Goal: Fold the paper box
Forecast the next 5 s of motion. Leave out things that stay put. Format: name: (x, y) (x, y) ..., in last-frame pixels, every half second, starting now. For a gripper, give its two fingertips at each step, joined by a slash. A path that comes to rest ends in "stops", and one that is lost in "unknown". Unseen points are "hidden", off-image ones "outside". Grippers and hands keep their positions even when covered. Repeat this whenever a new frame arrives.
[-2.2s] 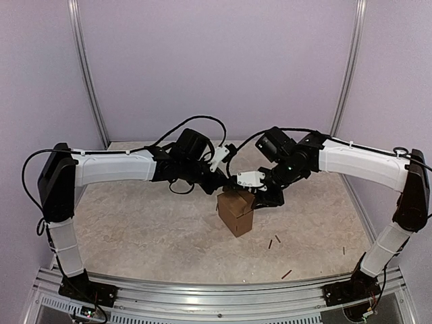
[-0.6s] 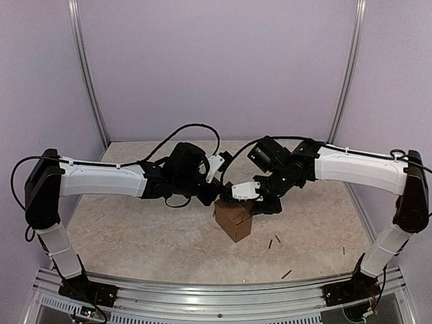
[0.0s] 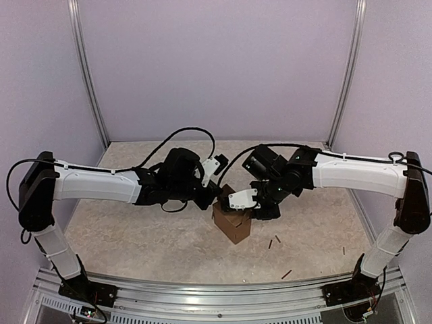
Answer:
robot's left gripper: (221, 192)/(221, 192) (219, 195)/(219, 196) (217, 199)/(218, 199) (216, 201)/(216, 201) (214, 202)/(214, 202) (222, 200)/(222, 200) (225, 199)/(225, 200) (225, 200)/(225, 201) (218, 206)/(222, 209) (196, 203)/(203, 209) (189, 203)/(197, 208)
robot's right gripper: (251, 217)/(249, 206) (253, 216)/(251, 205) (252, 221)/(249, 209) (255, 224)/(251, 212) (256, 220)/(252, 208) (257, 221)/(253, 208) (257, 221)/(253, 209) (268, 220)/(263, 200) (260, 179)/(265, 151) (241, 200)/(243, 186) (245, 200)/(246, 192)

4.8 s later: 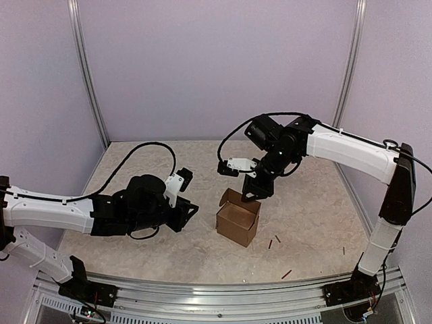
brown paper box: (238, 219) (239, 218) (244, 218) (243, 219) (244, 220) (244, 221) (244, 221) (244, 221) (243, 222) (244, 223) (244, 226)
robot's left gripper: (189, 203)/(198, 208) (188, 203)/(196, 208) (185, 204)/(193, 209) (215, 207)/(220, 212) (220, 212)/(223, 217) (222, 212)/(226, 217) (221, 216)/(225, 221) stops
robot's right gripper: (243, 201)/(244, 193) (246, 198)/(247, 195) (248, 195)/(248, 194) (244, 197)/(244, 197) (246, 199)/(246, 199) (247, 200)/(247, 199) (246, 200)/(246, 199) (246, 200)/(246, 199) (245, 201)/(245, 200) (246, 202)/(246, 201) (247, 206)/(246, 204)

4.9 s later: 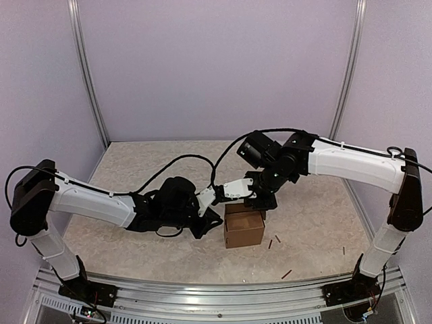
robot's left gripper: (219, 218)/(222, 222) (220, 220)/(222, 223) (223, 219)/(225, 223) (224, 214)/(227, 219) (223, 213)/(226, 219) (228, 212)/(231, 218) (227, 213)/(230, 219) (226, 200)/(232, 207) (233, 204)/(239, 207) (229, 210)/(231, 211) (222, 195)/(231, 199)
robot's right gripper: (246, 206)/(246, 205) (247, 207)/(246, 203) (254, 205)/(252, 191) (278, 211)/(274, 194) (272, 211)/(268, 197) (270, 213)/(267, 200) (273, 213)/(270, 200) (276, 215)/(274, 201) stops

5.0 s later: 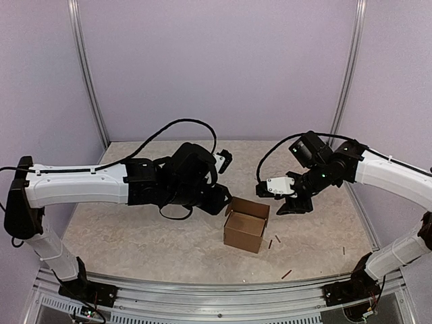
brown paper box: (246, 225) (247, 225) (248, 225) (247, 219) (247, 217) (247, 216) (248, 219) (246, 219) (245, 220) stops
robot's left gripper: (222, 195)/(231, 199) (229, 205)/(232, 207) (232, 207)/(233, 207) (233, 198)/(233, 199) (234, 196)/(234, 197) (234, 196)/(235, 197) (234, 199)/(235, 200) (235, 200)/(235, 200) (234, 201)/(235, 201) stops
robot's right gripper: (278, 214)/(276, 199) (278, 214)/(276, 199) (278, 214)/(277, 199) (277, 216)/(275, 202) (275, 218)/(273, 206) (272, 215)/(271, 204) (270, 214)/(270, 203) (270, 215)/(269, 205) (268, 217)/(267, 208) stops

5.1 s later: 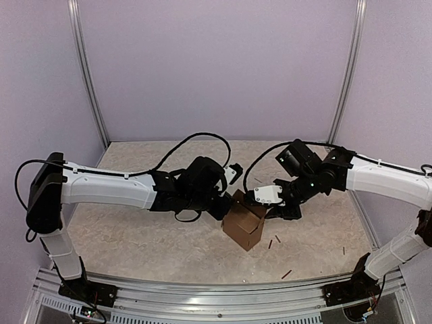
robot's left gripper: (231, 202)/(231, 202) (228, 203)/(228, 203) (229, 205)/(229, 205) (229, 206)/(229, 206) (229, 206)/(229, 207) (229, 207)/(229, 207) (228, 209)/(229, 209) (230, 210)/(230, 210) (232, 209)/(232, 210) (231, 210)/(232, 211) (228, 213)/(229, 213)

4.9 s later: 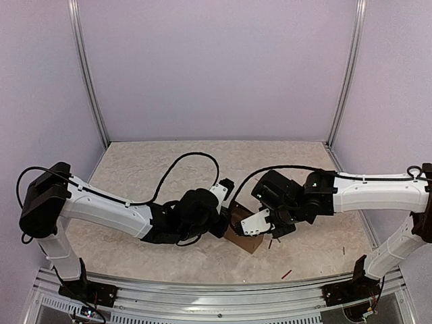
robot's left gripper: (229, 213)/(229, 213) (224, 213)/(224, 214) (223, 213)/(224, 213) (224, 213)/(225, 213) (224, 213)/(225, 213) (224, 213)/(225, 213) (224, 213)/(225, 213) (224, 213)/(225, 213) (217, 214)/(224, 219) (206, 222)/(215, 231) (208, 196)/(213, 200)
robot's right gripper: (266, 224)/(263, 216) (263, 223)/(260, 216) (272, 221)/(268, 212) (265, 180)/(266, 170) (247, 198)/(247, 191) (245, 204)/(245, 198) (244, 207)/(244, 203) (241, 215)/(241, 211) (239, 219)/(239, 215) (239, 223)/(238, 219) (238, 227)/(238, 223)

